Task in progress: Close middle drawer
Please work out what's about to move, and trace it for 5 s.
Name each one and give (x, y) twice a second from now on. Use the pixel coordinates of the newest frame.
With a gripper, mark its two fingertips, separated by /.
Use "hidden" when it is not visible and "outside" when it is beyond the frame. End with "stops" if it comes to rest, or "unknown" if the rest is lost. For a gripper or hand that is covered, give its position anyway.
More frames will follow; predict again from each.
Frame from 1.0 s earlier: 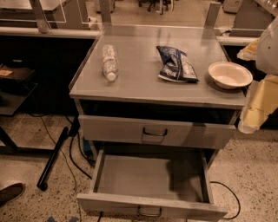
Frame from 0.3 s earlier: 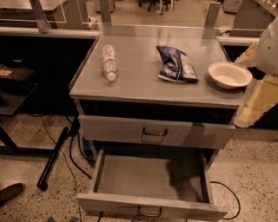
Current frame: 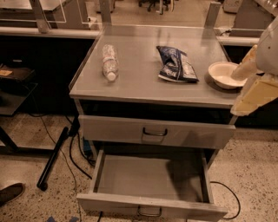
robot gripper: (233, 76)/(235, 112) (232, 88)/(233, 97) (232, 91)/(233, 95) (231, 122)/(233, 126) (231, 152)/(232, 157) (228, 179)/(230, 183) (219, 195)/(221, 200) (211, 209)/(213, 213) (204, 216)/(206, 220) (194, 220)/(196, 220) (181, 219)/(184, 220)

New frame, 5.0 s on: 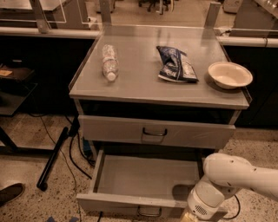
grey drawer with metal handle: (151, 184) (151, 184) (151, 184) (151, 184) (151, 181) (151, 174) (152, 172) (152, 166) (152, 160) (152, 155) (152, 151)
robot gripper: (181, 219)/(184, 220) (182, 219)/(184, 220) (181, 220)/(183, 220) (178, 220)/(181, 220) (177, 219)/(180, 220) (178, 208)/(181, 211) (178, 205)/(181, 209) (176, 194)/(179, 198) (174, 187)/(177, 191) (173, 181)/(176, 185) (174, 173)/(177, 177)

